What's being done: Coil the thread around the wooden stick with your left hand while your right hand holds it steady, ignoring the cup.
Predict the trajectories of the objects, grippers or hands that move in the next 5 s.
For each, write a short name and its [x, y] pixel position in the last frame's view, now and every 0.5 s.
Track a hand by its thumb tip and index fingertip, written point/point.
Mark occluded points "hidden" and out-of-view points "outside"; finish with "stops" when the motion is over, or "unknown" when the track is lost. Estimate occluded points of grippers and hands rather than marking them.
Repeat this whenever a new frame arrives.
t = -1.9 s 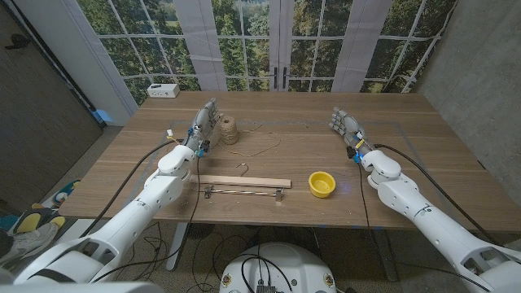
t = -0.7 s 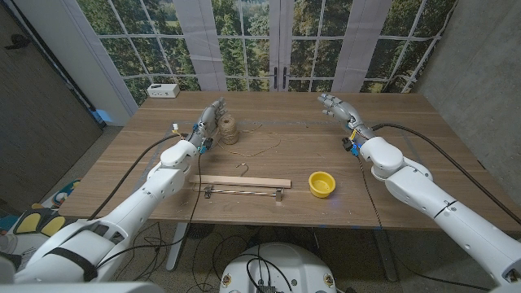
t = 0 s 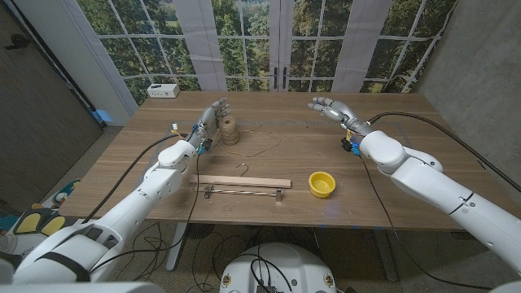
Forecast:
right robot hand: [320, 113]/[308, 105] [303, 112]/[308, 103] [296, 118]/[302, 106] [290, 124]/[296, 109] [283, 130]/[288, 114] [278, 137]/[283, 120] [275, 145]/[281, 127] [274, 153]/[279, 133] [274, 161]/[277, 141] [272, 169]/[274, 148] [268, 171]/[271, 150]

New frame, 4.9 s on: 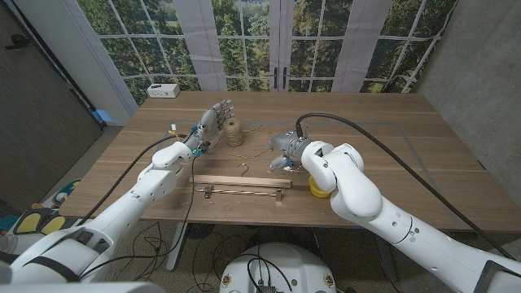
wooden clip hanger: [241, 183] [241, 183] [241, 183] [241, 183] [241, 183] [241, 183] [245, 180] [250, 176] [254, 173] [259, 169] [265, 166]
right robot hand: [269, 171]/[271, 150] [266, 174]/[269, 153] [264, 178]/[266, 158] [264, 183]/[266, 162] [268, 186]/[268, 167] [272, 188]/[271, 171] [277, 185]/[274, 173] [280, 181]/[277, 170] [283, 177]/[281, 166] [290, 176]/[287, 163] [296, 175]/[294, 160]

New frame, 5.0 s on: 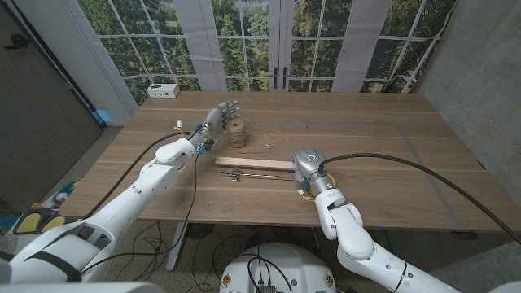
wooden clip hanger: [265, 166] [270, 148] [278, 134] [286, 124] [292, 114] [295, 109] [297, 108] [299, 110] stops
left robot hand: [227, 113]/[237, 101] [228, 112]/[237, 100] [231, 110]/[237, 100] [236, 109]/[237, 101] [240, 115]/[237, 105] [240, 125]/[234, 111] [237, 130]/[237, 115] [238, 134]/[240, 118] [247, 136]/[242, 123] [252, 134]/[242, 124] [249, 127]/[238, 117]
right robot hand: [296, 175]/[294, 160] [303, 165]/[301, 148] [310, 157]/[309, 139] [316, 151]/[317, 133] [321, 145]/[324, 127] [324, 143]/[328, 125] [325, 143]/[329, 125] [327, 145]/[331, 126] stops

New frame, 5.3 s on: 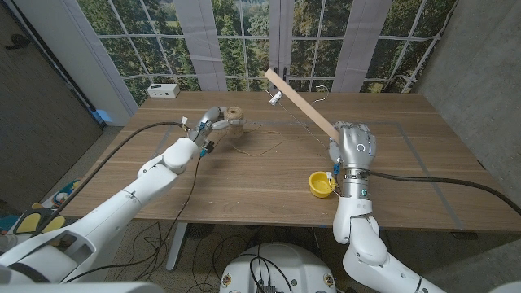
wooden clip hanger: [304, 108] [302, 107] [295, 109] [290, 111] [284, 113] [278, 114] [271, 115] [263, 116] [258, 116] [263, 110] [270, 103]
spool of brown twine: [234, 122] [230, 109] [229, 90] [231, 75] [236, 61] [245, 52] [256, 45] [266, 39] [275, 35] [273, 35] [273, 39]
left robot hand: [246, 121]/[234, 112] [242, 108]/[230, 98] [242, 89]/[228, 77] [244, 74]/[231, 61] [249, 63]/[235, 47] [258, 55]/[245, 38] [269, 48]/[256, 30] [279, 43]/[266, 24] [288, 40]/[275, 20] [287, 38]/[272, 18] [286, 41]/[271, 22]
right robot hand: [331, 146]/[336, 128] [330, 145]/[335, 128] [322, 144]/[327, 128] [319, 145]/[323, 128] [316, 146]/[319, 129] [310, 145]/[313, 129] [305, 145]/[307, 129] [299, 143]/[300, 127] [295, 141]/[296, 125] [298, 135]/[299, 119] [303, 129]/[304, 113]

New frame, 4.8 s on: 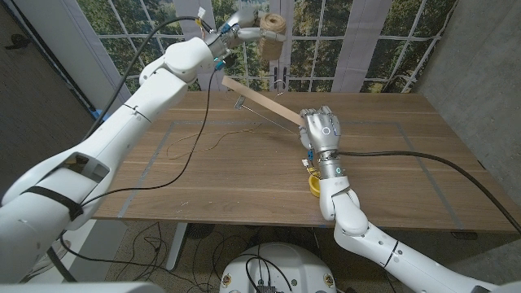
wooden clip hanger: [267, 105] [275, 100] [286, 95] [294, 90] [299, 85] [303, 80] [305, 77] [309, 77] [308, 77] [303, 77] [298, 77]
spool of brown twine: [272, 37] [274, 45] [275, 54] [274, 62] [269, 69] [264, 76] [257, 80] [260, 97] [261, 105] [253, 100] [247, 89]
left robot hand: [286, 38]/[270, 20] [287, 47]/[273, 27] [288, 56]/[275, 37] [287, 64]/[272, 46] [282, 69]/[266, 53] [277, 75]/[260, 60] [267, 74]/[245, 69] [261, 84]/[247, 94] [258, 92]/[249, 102] [251, 86]/[242, 97] [247, 76]/[239, 86]
right robot hand: [301, 130]/[302, 115] [307, 126]/[308, 110] [313, 123]/[316, 106] [318, 120]/[323, 103] [322, 118]/[327, 101] [325, 117]/[332, 100] [327, 116]/[335, 99] [330, 116]/[337, 100] [330, 116]/[337, 100] [327, 116]/[333, 99] [324, 115]/[329, 99]

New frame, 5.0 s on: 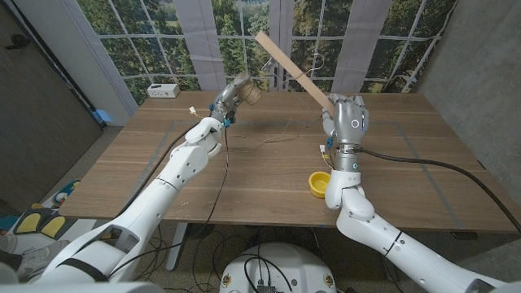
wooden clip hanger: [299, 77] [287, 80] [275, 85] [270, 89] [269, 93] [271, 96] [274, 95] [278, 94] [282, 92] [293, 85] [301, 77]
spool of brown twine: [247, 90] [246, 79] [243, 68] [243, 56] [243, 45] [246, 35] [253, 36] [260, 38] [267, 41] [268, 52] [265, 65]
left robot hand: [247, 77]/[239, 86] [246, 66]/[239, 76] [241, 55]/[237, 64] [244, 43]/[236, 52] [250, 32]/[239, 40] [257, 25]/[244, 27] [266, 28]/[250, 26] [274, 32]/[257, 28] [282, 37]/[264, 31] [282, 50]/[265, 42] [276, 61]/[261, 55]
right robot hand: [324, 115]/[330, 99] [316, 115]/[321, 100] [308, 116]/[312, 102] [305, 119]/[307, 104] [304, 121]/[305, 106] [304, 123]/[305, 108] [307, 122]/[309, 108] [310, 122]/[313, 107] [314, 121]/[317, 107] [320, 119]/[325, 103] [324, 115]/[331, 99]

